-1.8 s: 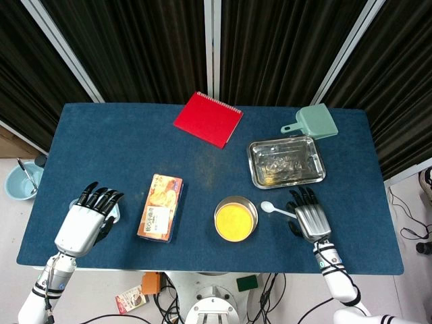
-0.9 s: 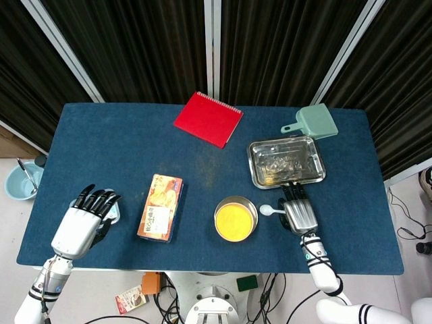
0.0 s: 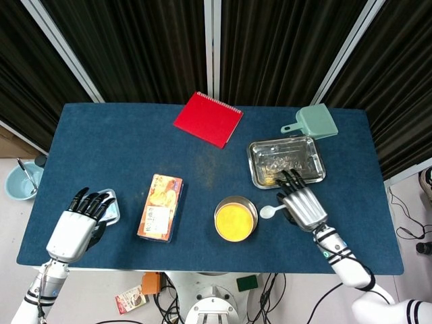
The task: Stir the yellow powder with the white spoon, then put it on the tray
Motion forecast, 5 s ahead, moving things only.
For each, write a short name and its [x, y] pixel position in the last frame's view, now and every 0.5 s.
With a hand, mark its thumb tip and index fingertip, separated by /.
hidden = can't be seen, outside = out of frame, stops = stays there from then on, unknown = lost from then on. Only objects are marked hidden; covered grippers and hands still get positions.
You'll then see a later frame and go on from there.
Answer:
white plastic spoon: [277, 209] [254, 212] [240, 215] [239, 215] [239, 214] [237, 212] [243, 202] [242, 198] [236, 203] [238, 209] [244, 206]
left robot hand: [104, 223]/[115, 199] [101, 224]/[111, 200] [99, 224]/[109, 201] [99, 225]/[108, 201] [98, 225]/[108, 201] [97, 225]/[107, 202] [98, 226]/[108, 203] [98, 228]/[108, 204] stops
right robot hand: [284, 210]/[279, 196] [257, 212]/[249, 200] [241, 213]/[231, 202] [242, 213]/[231, 204] [241, 213]/[230, 205] [239, 212]/[229, 204] [243, 204]/[234, 197] [243, 202]/[232, 197] [239, 207]/[227, 203] [240, 211]/[230, 205] [245, 205]/[234, 199]

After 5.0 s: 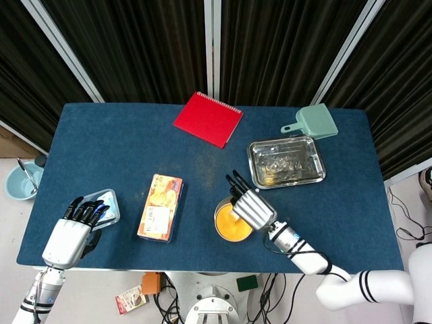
white plastic spoon: [244, 206] [248, 195] [238, 199] [235, 205] [244, 206] [246, 201] [238, 201] [233, 205] stops
right robot hand: [245, 205]/[234, 199] [248, 198]/[238, 192] [240, 203]/[230, 200] [237, 208]/[228, 204] [245, 206]/[234, 201] [248, 202]/[237, 195] [241, 204]/[232, 199] [237, 206]/[230, 205] [237, 205]/[230, 203] stops

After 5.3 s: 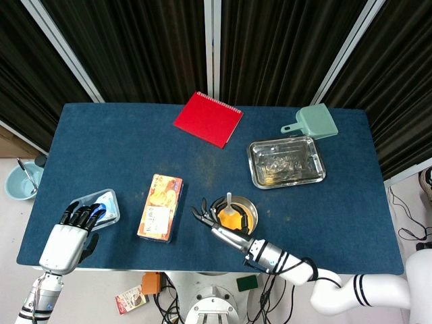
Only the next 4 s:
white plastic spoon: [229, 205] [231, 202] [231, 202] [234, 202] [244, 196] [262, 184] [284, 171] [289, 168] [290, 168]
left robot hand: [97, 234]/[106, 210] [98, 233]/[107, 209] [98, 233]/[107, 209] [98, 233]/[107, 209] [99, 233]/[108, 209] [100, 233]/[109, 209] [100, 233]/[110, 209] [99, 232]/[108, 208] [86, 227]/[94, 203]
right robot hand: [232, 205]/[225, 204] [235, 204]/[229, 199] [235, 203]/[231, 199] [238, 203]/[234, 198] [247, 197]/[245, 191] [266, 185]/[263, 176] [288, 173]/[284, 159] [292, 170]/[289, 151] [318, 180]/[317, 150]

